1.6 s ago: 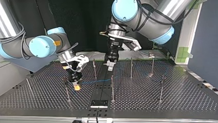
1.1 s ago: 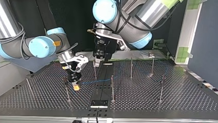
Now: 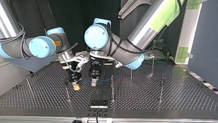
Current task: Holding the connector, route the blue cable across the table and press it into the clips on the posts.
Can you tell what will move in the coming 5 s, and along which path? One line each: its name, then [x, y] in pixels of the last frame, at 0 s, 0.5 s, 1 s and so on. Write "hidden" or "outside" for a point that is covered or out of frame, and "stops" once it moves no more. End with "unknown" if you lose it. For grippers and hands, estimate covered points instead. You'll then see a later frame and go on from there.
robot's left gripper: [92, 82] [96, 84] [97, 88] [99, 88] [99, 86] [99, 78] [99, 71] [103, 68] [109, 66] [106, 60] [104, 53]
robot's right gripper: [79, 85] [79, 85] [79, 85] [79, 85] [79, 84] [82, 77] [81, 71] stops

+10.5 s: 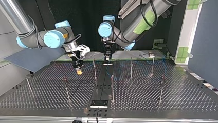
robot's right gripper: [82, 70] [82, 70] [82, 70] [82, 70] [82, 70] [82, 70] [82, 70] [81, 69] [81, 68] [82, 64] [82, 63]

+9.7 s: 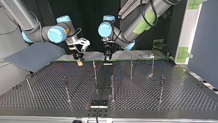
robot's right gripper: [82, 62] [82, 62] [82, 62] [82, 61] [82, 61] [86, 56] [86, 56] [85, 58] [86, 55] [84, 57] [83, 58]

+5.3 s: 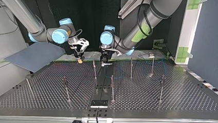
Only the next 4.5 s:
robot's left gripper: [102, 65] [101, 66] [103, 70] [105, 67] [102, 59] [96, 51] [82, 49] [82, 57] [82, 58] [80, 58]
robot's right gripper: [82, 59] [79, 62] [78, 64] [77, 64] [72, 66] [73, 66] [73, 65] [71, 66] stops

